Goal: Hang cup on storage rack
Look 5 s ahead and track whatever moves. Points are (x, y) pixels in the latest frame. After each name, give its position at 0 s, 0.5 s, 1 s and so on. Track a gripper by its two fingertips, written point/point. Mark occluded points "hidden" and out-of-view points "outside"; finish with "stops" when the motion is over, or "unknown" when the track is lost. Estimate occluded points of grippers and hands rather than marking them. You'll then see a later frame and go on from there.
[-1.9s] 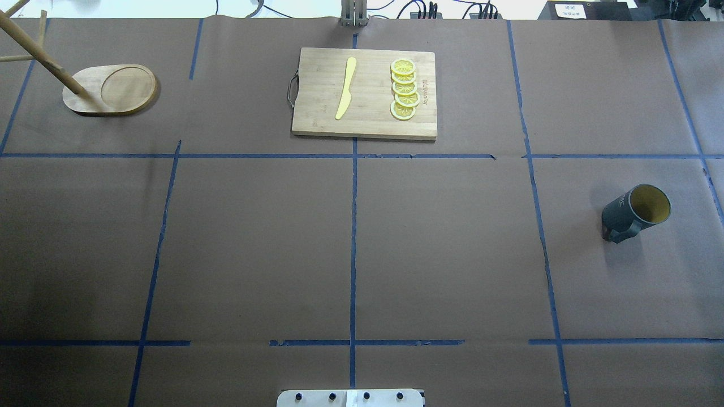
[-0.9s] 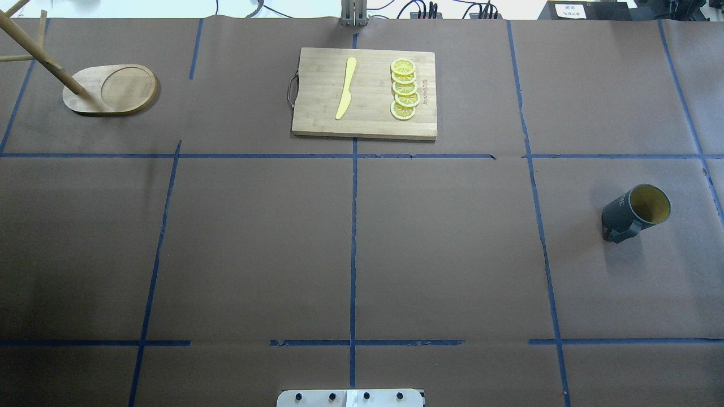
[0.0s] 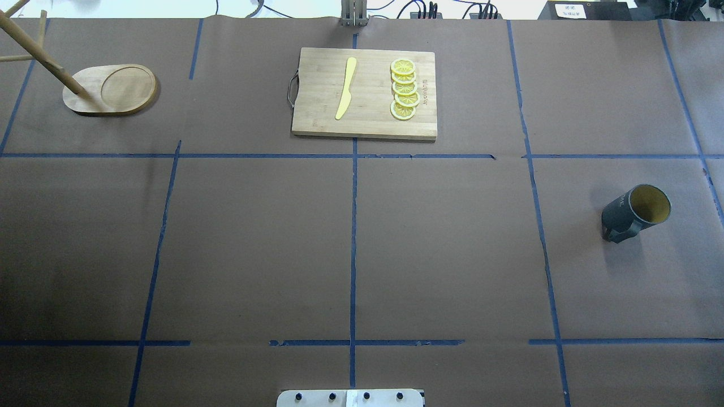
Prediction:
dark teal cup: (636, 213) (636, 213) (636, 213) (636, 213) (636, 213) (636, 213) (634, 209) (630, 201) (604, 195) (506, 191) (409, 188)
robot's right gripper: outside outside outside (695, 163)/outside (652, 188)/(695, 194) (647, 193)/(690, 199) (644, 200)/(680, 205) (655, 204)/(658, 204) (642, 184)/(644, 184) (534, 164)/(536, 165) (425, 181)/(427, 182)

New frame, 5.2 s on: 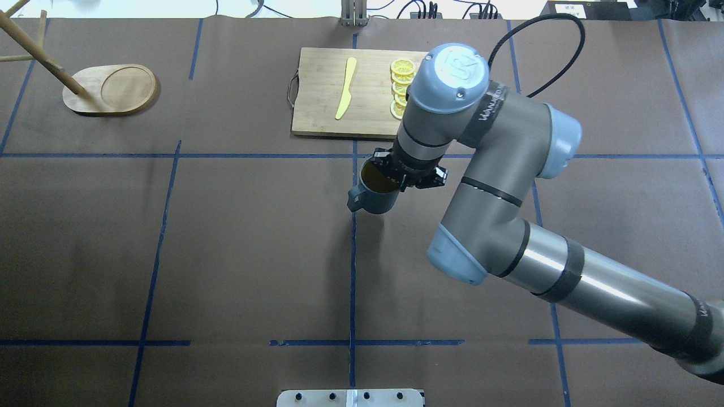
dark teal cup: (376, 187) (362, 191) (349, 196) (346, 201) stops
robot's left gripper: outside outside outside outside outside (11, 127)/(43, 148) (158, 150)/(184, 175) (244, 180)/(267, 212) (283, 198)/(305, 232) (307, 205)/(329, 238) (315, 201)/(335, 232)
robot's right gripper: (402, 186)/(404, 186) (380, 193)/(381, 194) (373, 196)/(375, 197) (361, 200)/(373, 206) (347, 174)/(387, 194) (390, 135)/(433, 158) (465, 115)/(512, 132) (524, 114)/(572, 120) (556, 115)/(604, 117) stops

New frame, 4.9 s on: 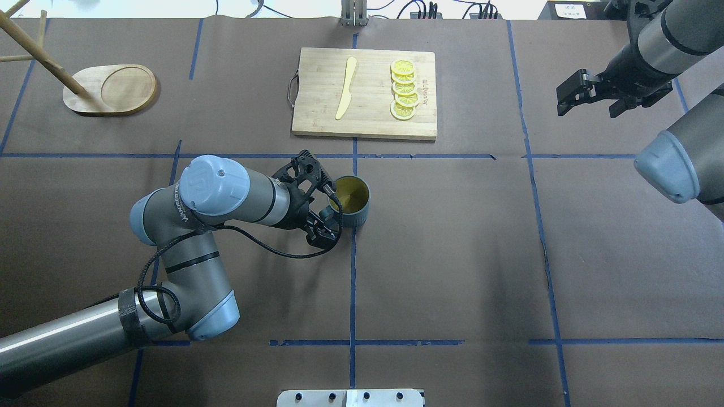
dark teal cup: (346, 202) (346, 202) (346, 199) (338, 169) (295, 104) (241, 41) hidden hidden hidden hidden hidden
robot's left gripper: (314, 201)/(335, 233) (317, 204)/(336, 233) (328, 215)/(334, 224) (325, 193)/(331, 199) (290, 127)/(297, 130) (249, 73)/(255, 68) (210, 23)/(214, 13) outside outside outside outside
robot's right gripper: (560, 112)/(609, 114) (560, 110)/(609, 112) (560, 109)/(608, 111) (569, 100)/(618, 104) (629, 93)/(678, 89) outside outside outside outside stops

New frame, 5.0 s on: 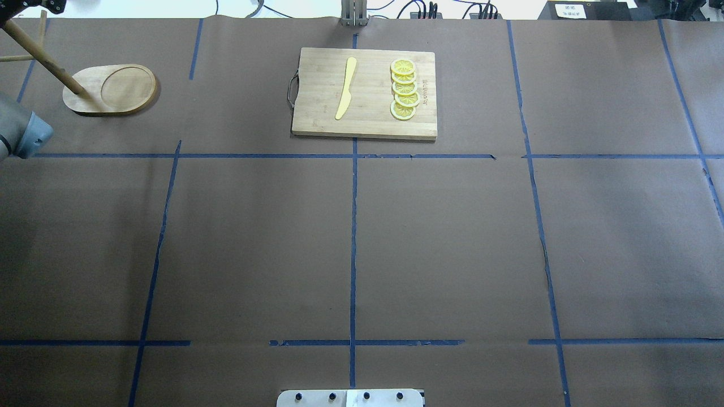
robot's left gripper: outside outside outside outside outside outside outside (47, 2)/outside (45, 3)/outside (32, 4)/outside (31, 17)/outside

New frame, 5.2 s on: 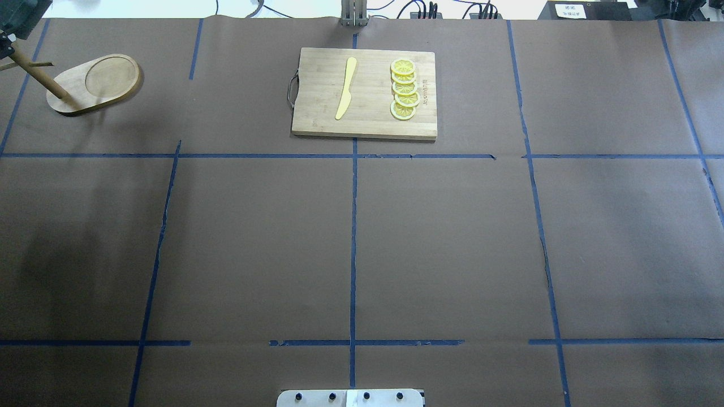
robot's left gripper: (32, 23)/outside (28, 15)/outside outside outside outside outside outside outside outside stops

